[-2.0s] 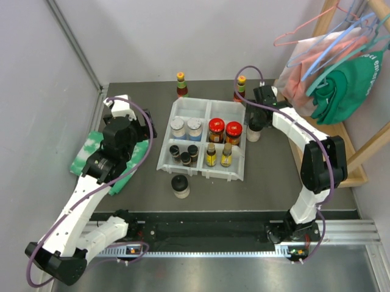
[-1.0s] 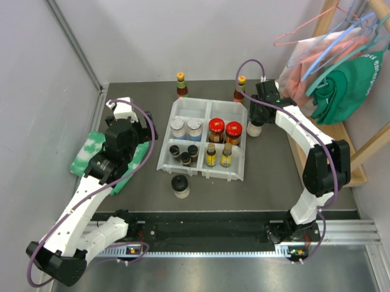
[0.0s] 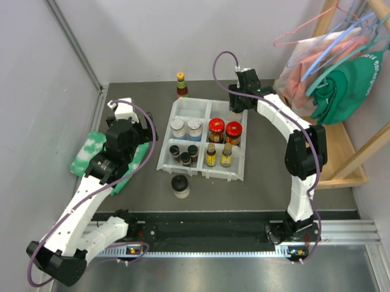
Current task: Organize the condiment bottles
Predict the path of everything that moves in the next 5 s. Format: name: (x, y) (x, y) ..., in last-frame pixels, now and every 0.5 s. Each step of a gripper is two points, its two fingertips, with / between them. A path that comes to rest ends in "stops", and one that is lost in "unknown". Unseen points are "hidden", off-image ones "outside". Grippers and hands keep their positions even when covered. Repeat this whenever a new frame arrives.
black-lidded shaker jar: (180, 186) (180, 186) (180, 186) (180, 186) (180, 186) (180, 186) (180, 186) (183, 177) (191, 140) hidden hidden
robot's left gripper: (130, 127)/(154, 124) (134, 127)/(157, 125) (143, 131)/(166, 132) (153, 148)/(173, 151) (164, 168)/(184, 171) (172, 175)/(192, 179) (171, 181)/(188, 185) (172, 176)/(187, 179) (175, 137)/(192, 141) (201, 102)/(217, 107) (208, 89)/(222, 92)
robot's right gripper: (231, 107)/(243, 106) (230, 112)/(241, 111) (227, 109)/(245, 106) (237, 106)/(259, 106) (235, 116)/(257, 115) (234, 123)/(256, 122) (235, 126)/(257, 126) (236, 126)/(257, 126) (237, 125)/(260, 125) (244, 128)/(267, 128) (248, 134)/(271, 135)

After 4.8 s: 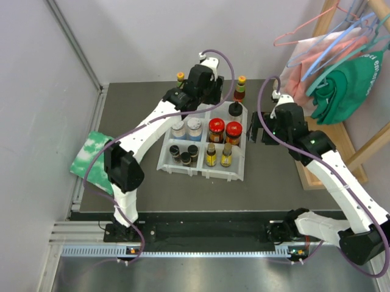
robot's left gripper: (205, 92)/(219, 96) (208, 96)/(222, 99) (210, 105)/(222, 108) (211, 107)/(223, 111) (211, 105)/(223, 110) (208, 97)/(224, 103) (194, 82)/(214, 88) (170, 73)/(191, 72) (171, 81)/(190, 79) (174, 80)/(187, 79) (175, 79)/(182, 79)

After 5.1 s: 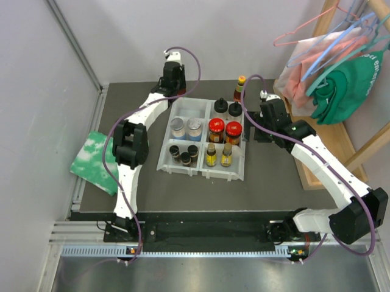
yellow-capped sauce bottle: (181, 86) (179, 89) (177, 82) (177, 90) (180, 98) (183, 105) stops
robot's left gripper: (175, 79)/(182, 79) (173, 80)/(180, 80) (168, 66)/(176, 65) (170, 73)/(178, 73) (175, 80)/(182, 80) (178, 94)/(185, 94) (174, 91)/(191, 93) (162, 79)/(183, 79) (127, 92)/(152, 87) (120, 113)/(145, 108) (120, 112)/(145, 108)
robot's right gripper: (244, 135)/(267, 135) (244, 135)/(267, 135) (244, 135)/(267, 135) (244, 135)/(266, 136) (244, 136)/(266, 136) (244, 136)/(266, 136) (244, 136)/(266, 136) (244, 125)/(267, 125) (235, 91)/(258, 90) (230, 80)/(251, 80) (232, 84)/(250, 84)

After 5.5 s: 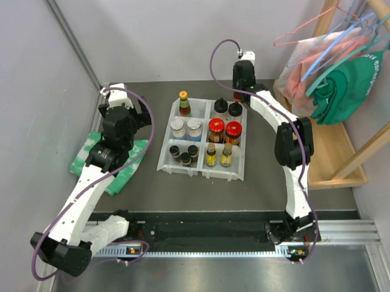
yellow-capped sauce bottle: (239, 91) (239, 91) (242, 81) (223, 82) (204, 95) (200, 104) stops
robot's left gripper: (121, 112)/(146, 108) (122, 112)/(146, 108) (122, 112)/(146, 108) (122, 112)/(146, 107) (122, 113)/(146, 107) (122, 113)/(146, 107) (123, 113)/(147, 108) (123, 114)/(147, 108) (127, 115)/(151, 111) (134, 124)/(157, 121) (137, 139)/(159, 136)
robot's right gripper: (238, 82)/(244, 82) (238, 81)/(244, 82) (242, 69)/(249, 70) (225, 61)/(232, 60) (203, 77)/(210, 75) (196, 87)/(202, 85) (194, 98)/(200, 95) (191, 96)/(205, 89) (192, 89)/(212, 81) (228, 107)/(252, 103) (258, 150)/(282, 149)

